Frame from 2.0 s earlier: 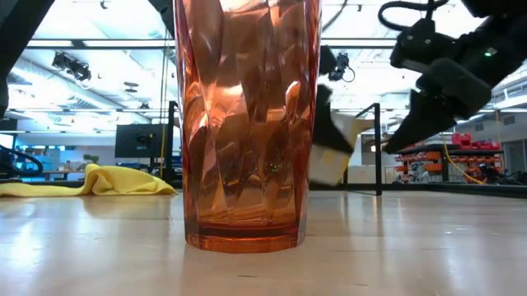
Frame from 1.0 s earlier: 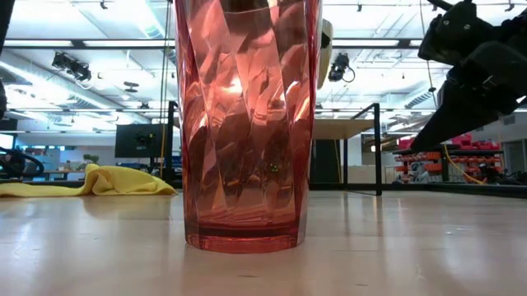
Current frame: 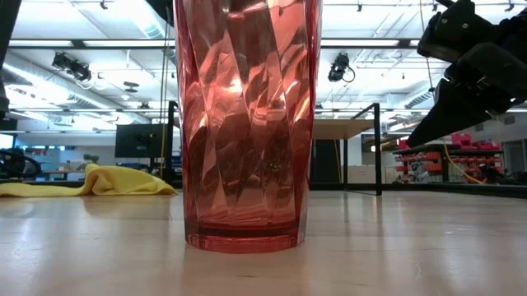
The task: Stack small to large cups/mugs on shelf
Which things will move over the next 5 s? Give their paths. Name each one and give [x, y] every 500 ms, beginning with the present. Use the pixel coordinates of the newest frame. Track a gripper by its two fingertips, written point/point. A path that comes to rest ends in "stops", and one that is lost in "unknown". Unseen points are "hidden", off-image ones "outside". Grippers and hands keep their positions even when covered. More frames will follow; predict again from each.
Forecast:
robot's left gripper: [308, 63]/[309, 61] [301, 79]/[302, 78] [297, 86]/[298, 85] [297, 86]/[298, 85] [296, 88]/[297, 86] [296, 89]/[298, 87] [295, 91]/[298, 88] [293, 93]/[298, 91] [293, 92]/[298, 91] [288, 89]/[295, 90] [285, 86]/[293, 86]

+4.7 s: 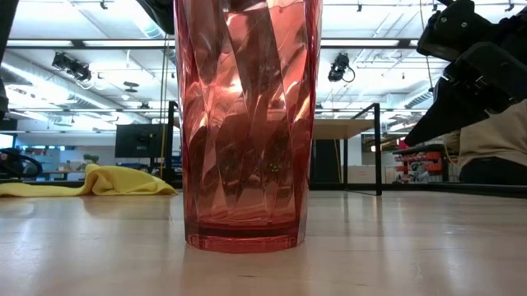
robot's left gripper: [287, 88]/[294, 88] [281, 84]/[289, 85] [281, 79]/[290, 80] [273, 66]/[283, 69] [241, 42]/[248, 45] [181, 68]/[186, 70] [182, 70]/[182, 70] stops
robot's right gripper: [407, 144]/[407, 144] [407, 144]/[407, 144] [407, 144]/[407, 144] [407, 144]/[407, 144] [367, 120]/[367, 120] [291, 56]/[291, 56] [289, 77]/[289, 77] [290, 81]/[290, 81] [290, 82]/[290, 82] [290, 78]/[290, 78] [297, 87]/[297, 87]

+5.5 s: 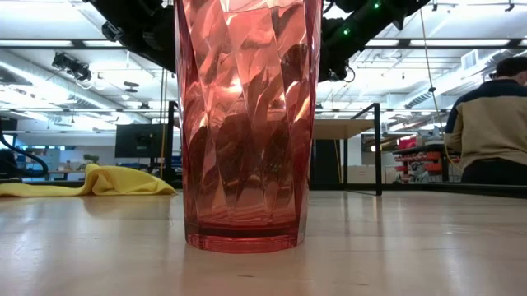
tall red faceted tumbler: [246, 119] [246, 119] [246, 119] [246, 119] [246, 119] [246, 119] [246, 119] [246, 119] [246, 119] [286, 117] [315, 114]
robot's left gripper: [185, 72]/[186, 73] [184, 73]/[185, 73] [184, 72]/[186, 73] [184, 72]/[186, 73] [181, 78]/[183, 79] [145, 95]/[145, 94] [111, 123]/[106, 122] [149, 146]/[143, 144] [169, 121]/[159, 111] [218, 118]/[215, 109] [246, 120]/[247, 112]
robot's right gripper: [290, 88]/[290, 88] [304, 74]/[304, 75] outside outside outside outside outside outside outside outside outside/[386, 9]

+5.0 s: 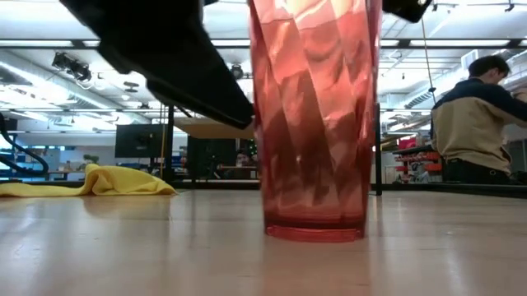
tall red faceted tumbler: [315, 114] [337, 113] [350, 112] [351, 112] [355, 112] [367, 111] [378, 111] [392, 108] [399, 94] [357, 48] [349, 56]
robot's left gripper: [246, 120]/[247, 112] [283, 125]/[286, 119] [288, 125]/[292, 120] [288, 125]/[292, 120] [288, 125]/[292, 120] [289, 124]/[293, 118] [290, 123]/[294, 117] [281, 132]/[284, 129] [259, 152]/[261, 151] [253, 156]/[255, 156] [234, 168]/[234, 170]
robot's right gripper: outside/[386, 9] [371, 40]/[367, 53] [365, 45]/[362, 57] outside/[361, 19] [371, 22]/[365, 43] [372, 39]/[365, 58] [372, 43]/[369, 53] [371, 46]/[370, 48] [386, 51]/[386, 52] [358, 2]/[358, 2] [335, 1]/[335, 2]

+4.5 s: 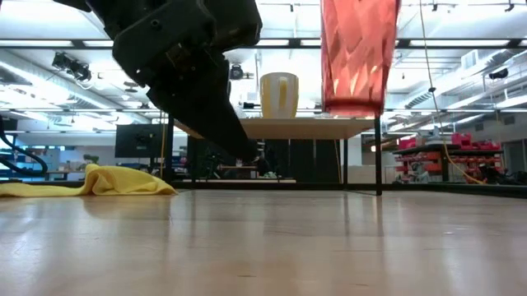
tall red faceted tumbler: [357, 48] [349, 56] [340, 65] [333, 75] [328, 84] stops
robot's left gripper: [253, 156]/[255, 156] [234, 168]/[234, 170] [221, 176]/[221, 179] [234, 175]/[234, 178] [234, 176]/[234, 178] [234, 176]/[234, 178] [234, 176]/[234, 178] [234, 176]/[234, 178] [235, 176]/[236, 177] [240, 169]/[241, 170] [240, 169]/[241, 171]
robot's right gripper: [358, 2]/[358, 2] [335, 1]/[335, 2] [340, 38]/[340, 38] [340, 58]/[340, 58] [335, 66]/[335, 67] [333, 66]/[335, 67] [334, 67]/[336, 68] [331, 54]/[333, 55] [340, 18]/[342, 20] outside outside

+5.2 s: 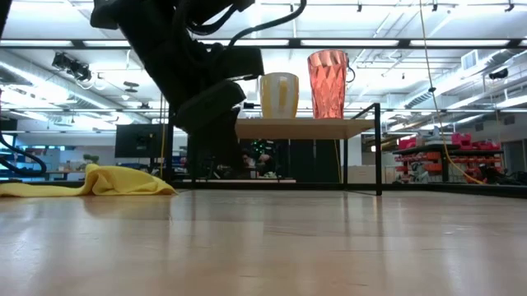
robot's left gripper: [242, 168]/[244, 169] [245, 155]/[247, 156] [277, 96]/[277, 96] outside outside outside outside outside outside outside outside

